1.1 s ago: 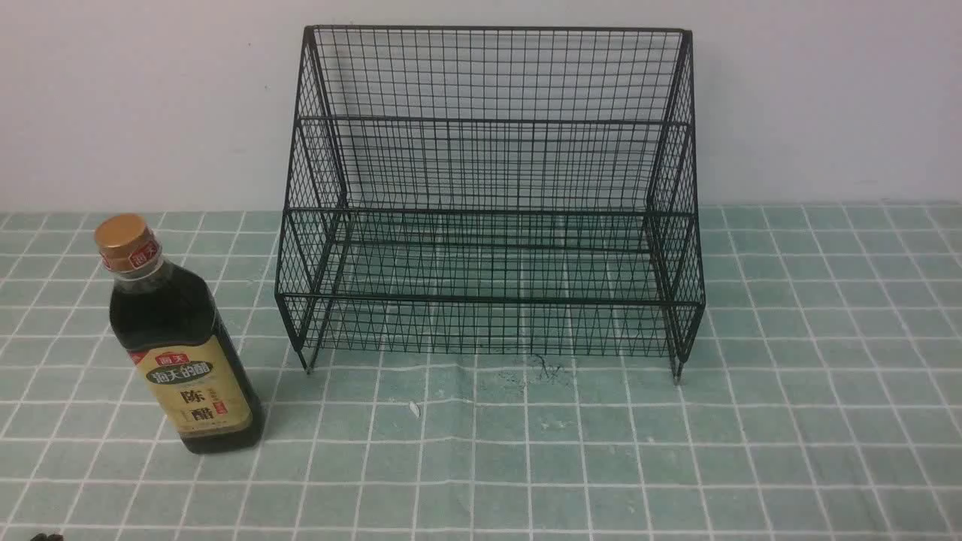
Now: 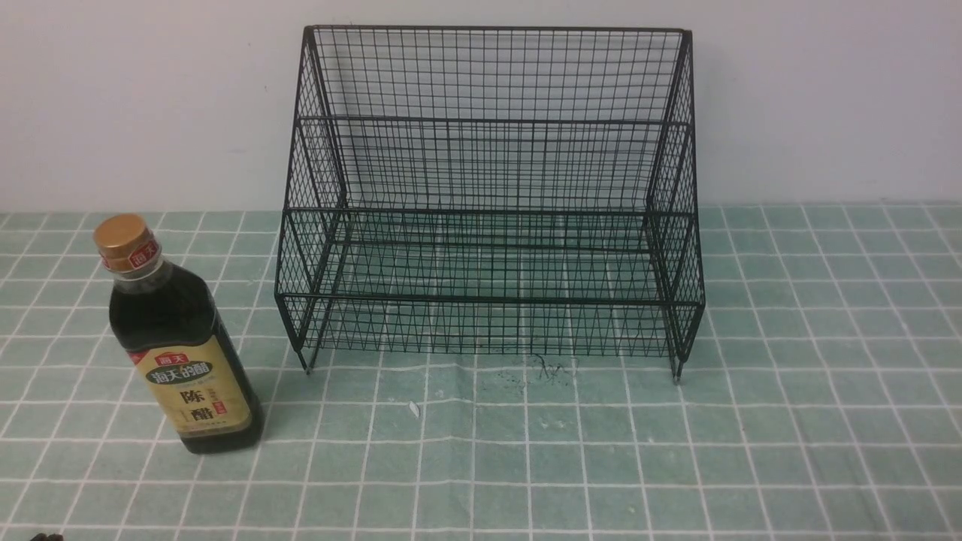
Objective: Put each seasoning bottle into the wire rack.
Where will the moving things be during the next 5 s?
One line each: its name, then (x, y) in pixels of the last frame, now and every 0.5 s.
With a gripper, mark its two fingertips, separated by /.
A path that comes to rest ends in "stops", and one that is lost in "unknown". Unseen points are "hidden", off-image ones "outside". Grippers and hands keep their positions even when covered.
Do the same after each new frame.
dark vinegar bottle with yellow label: (180, 340) (180, 340) (180, 340) (180, 340) (175, 325) (139, 216) (154, 125) (256, 163) (328, 194) (338, 213) (341, 218)
robot's left gripper: outside outside outside (15, 167)/(95, 162) (109, 204)/(170, 197) (101, 147)/(146, 144) outside outside (314, 51)/(351, 53) (302, 38)/(357, 40) outside

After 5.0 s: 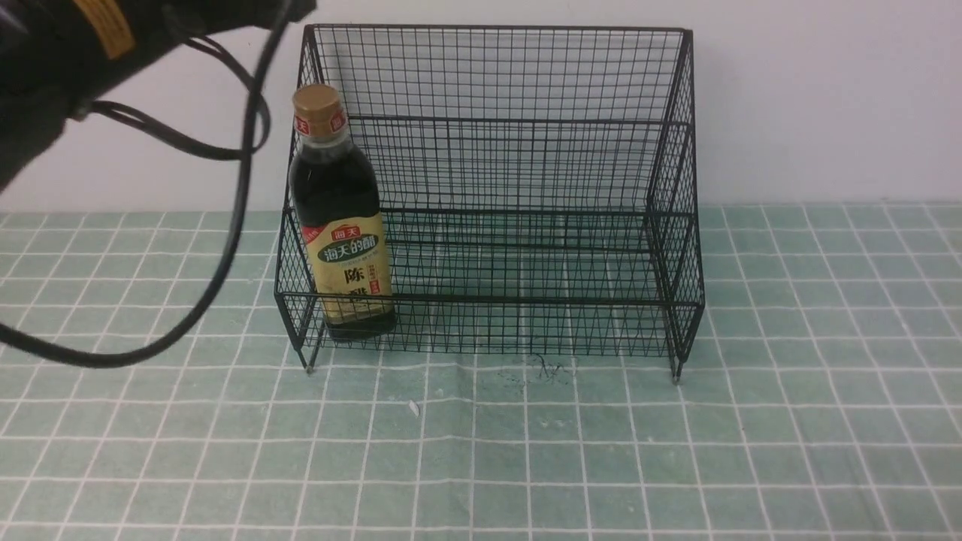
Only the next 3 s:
robot's left gripper: outside (62, 242)/(62, 242) (101, 272)/(101, 272) outside outside outside outside

